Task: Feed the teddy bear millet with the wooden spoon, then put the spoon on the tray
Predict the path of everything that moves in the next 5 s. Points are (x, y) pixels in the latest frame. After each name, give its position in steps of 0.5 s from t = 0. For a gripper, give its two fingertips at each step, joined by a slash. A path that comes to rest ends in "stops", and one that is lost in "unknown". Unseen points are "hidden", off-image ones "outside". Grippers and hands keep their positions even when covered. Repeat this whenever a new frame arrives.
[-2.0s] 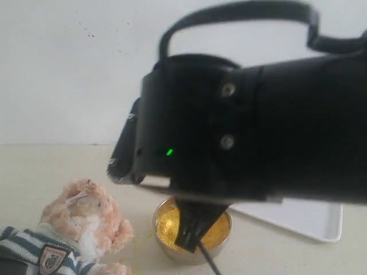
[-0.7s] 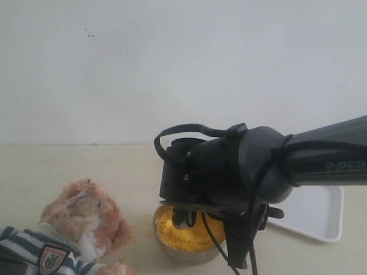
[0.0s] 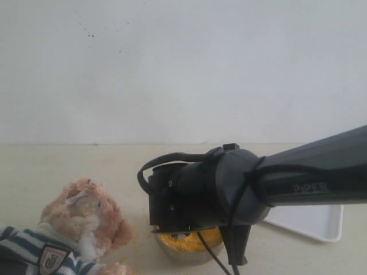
wooden spoon: hidden hidden (226, 228) (230, 234) (232, 239) (230, 242) (229, 244) (227, 235) (225, 237) (227, 241) (229, 239)
robot's right gripper: (255, 210)/(254, 199) (251, 233)/(251, 222) (250, 249)/(251, 238) (255, 254)/(257, 243) (260, 258)/(265, 247) (257, 267)/(262, 257) (248, 274)/(254, 264) (246, 262)/(254, 253) (242, 265)/(250, 257) (245, 269)/(252, 261) (248, 267)/(255, 259)

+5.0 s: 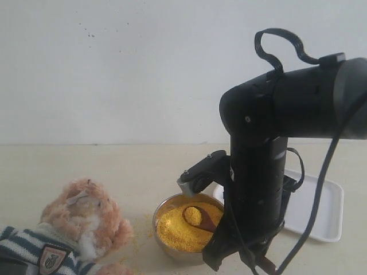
wooden spoon: (229, 239) (231, 225) (160, 226) (119, 222) (119, 221) (111, 218) hidden hidden hidden (118, 200) (118, 193)
robot's right gripper: (248, 267)/(255, 259) (250, 253)/(258, 245) (186, 258)/(195, 246) (147, 253)/(156, 240) (147, 250)/(154, 236) (140, 235)/(146, 221) (160, 231)/(164, 217) (164, 231)/(167, 218) (157, 222)/(159, 209) (162, 215)/(163, 202) (160, 203)/(160, 190)

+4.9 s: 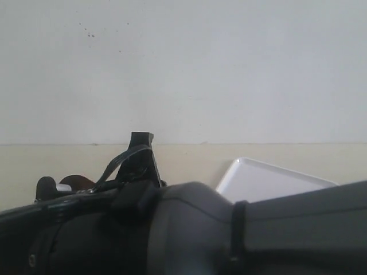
wooden spoon: (118, 194) (121, 189) (128, 168) (196, 176) (224, 189) (237, 202) (232, 202) (229, 207) (230, 216) (225, 224) (222, 232)
robot's right gripper: (159, 206)/(160, 193) (166, 203)/(166, 190) (169, 187)/(171, 174) (222, 188)/(226, 176) (267, 194)/(269, 183) (266, 212)/(265, 201) (260, 208)/(259, 198) (257, 213)/(257, 203) (260, 226)/(259, 215) (252, 240)/(252, 229) (250, 252)/(253, 242)

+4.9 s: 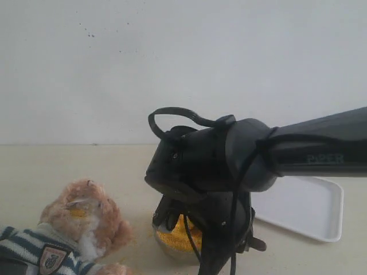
wooden spoon: (221, 232) (225, 233) (226, 234) (223, 232) (204, 226) (173, 237) (152, 243) (142, 226) (133, 209) hidden hidden
robot's right gripper: (245, 249)/(248, 238) (252, 252)/(257, 243) (246, 260)/(252, 251) (249, 258)/(254, 249) (230, 250)/(235, 239) (207, 258)/(212, 245) outside/(189, 263) (192, 255)/(196, 240) (167, 228)/(171, 215) (157, 221)/(159, 208) (172, 207)/(172, 194)

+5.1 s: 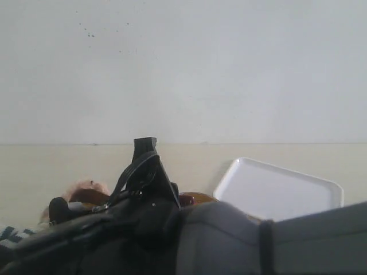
wooden spoon: (130, 201) (118, 197) (113, 188) (112, 181) hidden (305, 175) (291, 191) (286, 194) stops
robot's right gripper: (172, 208)/(171, 196) (160, 199)/(159, 187) (156, 196)/(155, 183) (169, 188)/(170, 176) (310, 192)/(318, 185) (302, 198)/(310, 195) (295, 215)/(303, 213) (284, 213)/(305, 208) (300, 185)/(303, 185) (365, 200)/(365, 200) outside

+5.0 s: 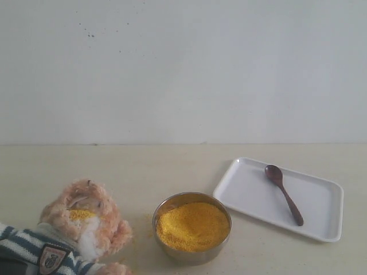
teddy bear in striped sweater: (64, 241) (63, 240) (63, 240) (61, 239) (58, 235) (55, 232) (64, 235) (67, 236) (71, 239) stops
robot's left gripper: outside/(42, 274) outside/(42, 274) outside/(41, 273) outside/(41, 273) outside/(41, 273) (23, 256)/(36, 251) (51, 254)/(62, 245) (46, 261)/(64, 247) (27, 251)/(50, 228) outside outside

